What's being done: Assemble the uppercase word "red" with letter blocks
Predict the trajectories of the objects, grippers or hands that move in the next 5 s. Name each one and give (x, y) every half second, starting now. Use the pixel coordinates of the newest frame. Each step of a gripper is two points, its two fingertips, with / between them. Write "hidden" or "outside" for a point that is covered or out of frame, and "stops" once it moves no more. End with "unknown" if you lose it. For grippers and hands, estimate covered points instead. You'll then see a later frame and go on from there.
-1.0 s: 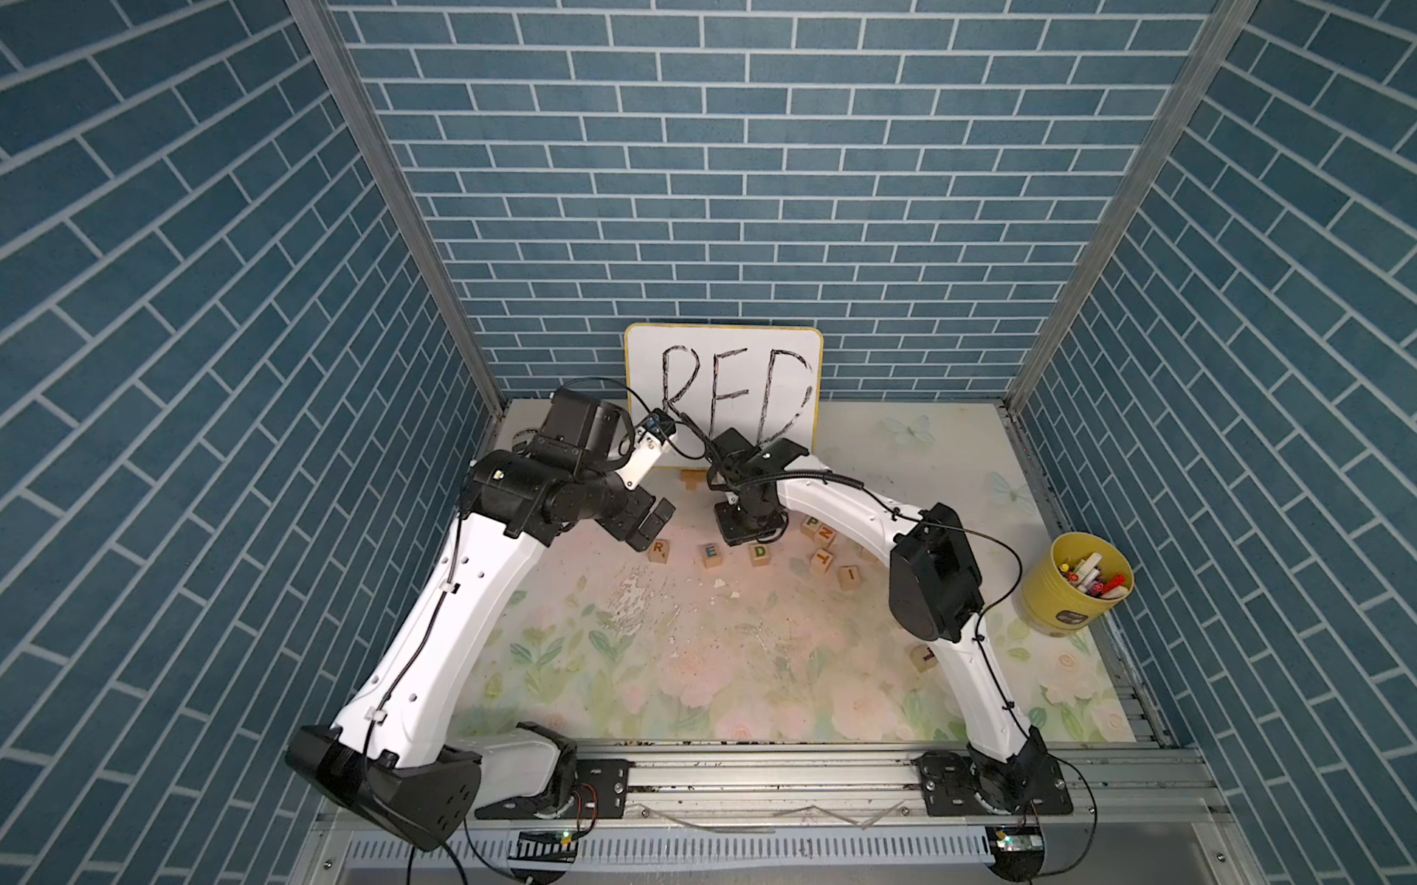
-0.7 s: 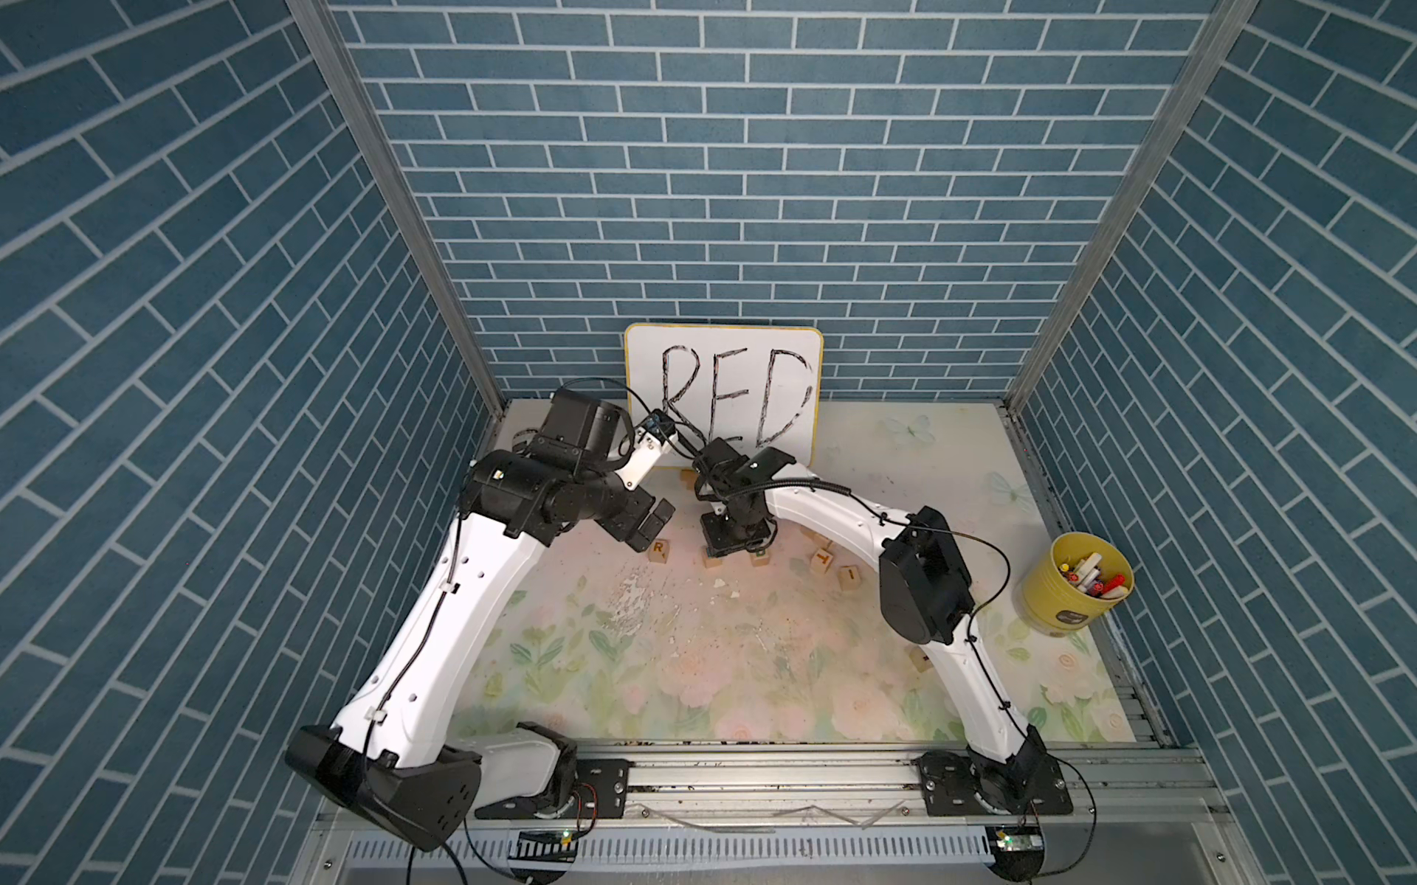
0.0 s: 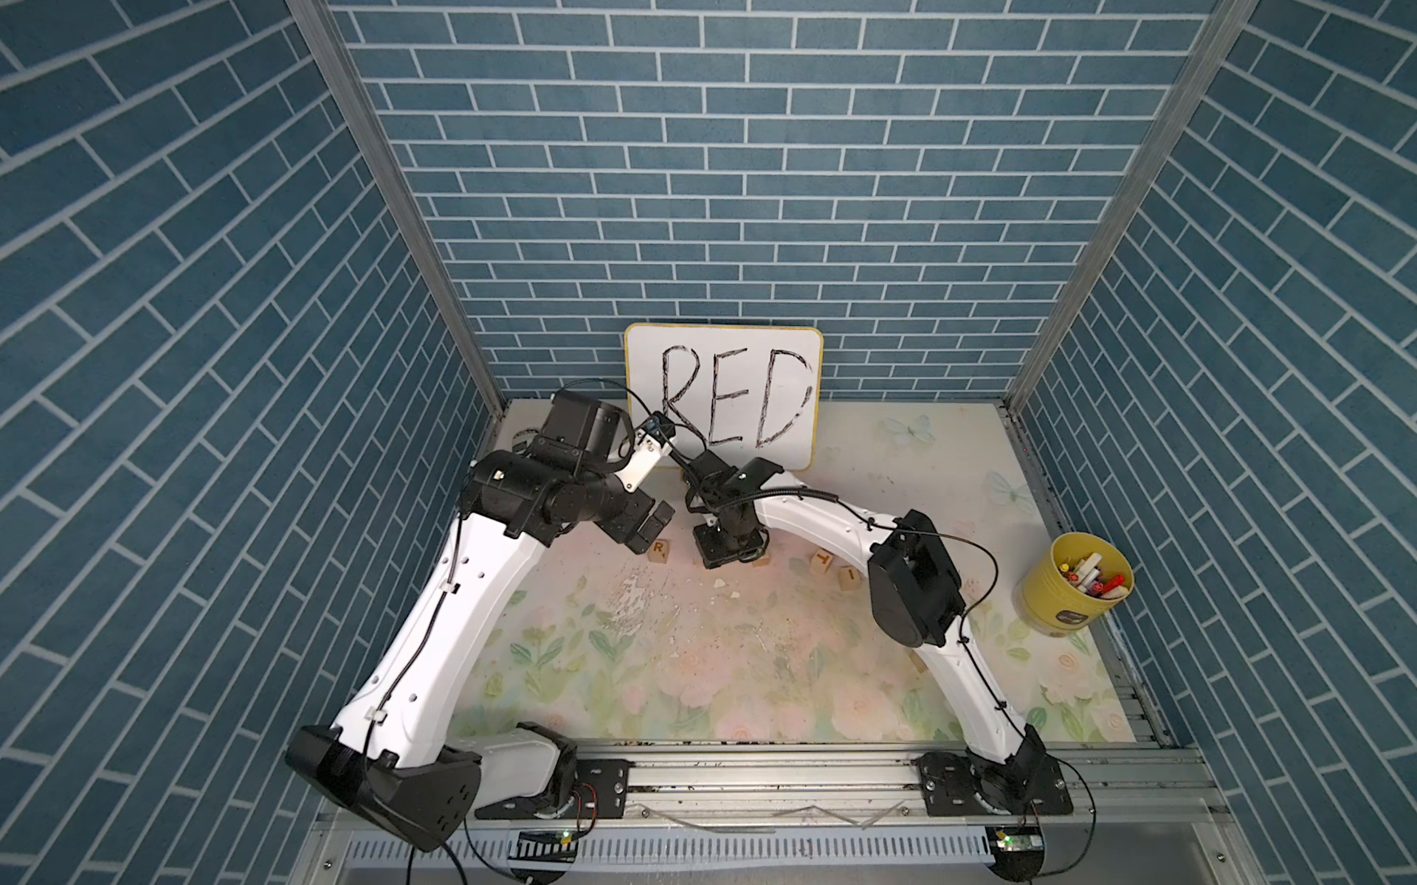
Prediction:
robot's left gripper: (616, 478)/(666, 520) (616, 481)/(666, 523) (616, 481)/(666, 523) (617, 482)/(667, 523) (618, 482)/(668, 524) (618, 482)/(668, 524) (599, 510)/(651, 544) (553, 503)/(613, 505) (547, 512)/(607, 515) (552, 514)/(609, 517) (564, 525)/(617, 530)
robot's right gripper: (706, 565)/(725, 559) (712, 573)/(731, 566) (707, 568)/(726, 561) (724, 571)/(744, 564) (743, 546)/(764, 539) (757, 551)/(779, 546) (768, 542)/(790, 536) (821, 490)/(846, 488) (865, 478)/(913, 486) (905, 485)/(960, 489) (931, 506)/(987, 514)

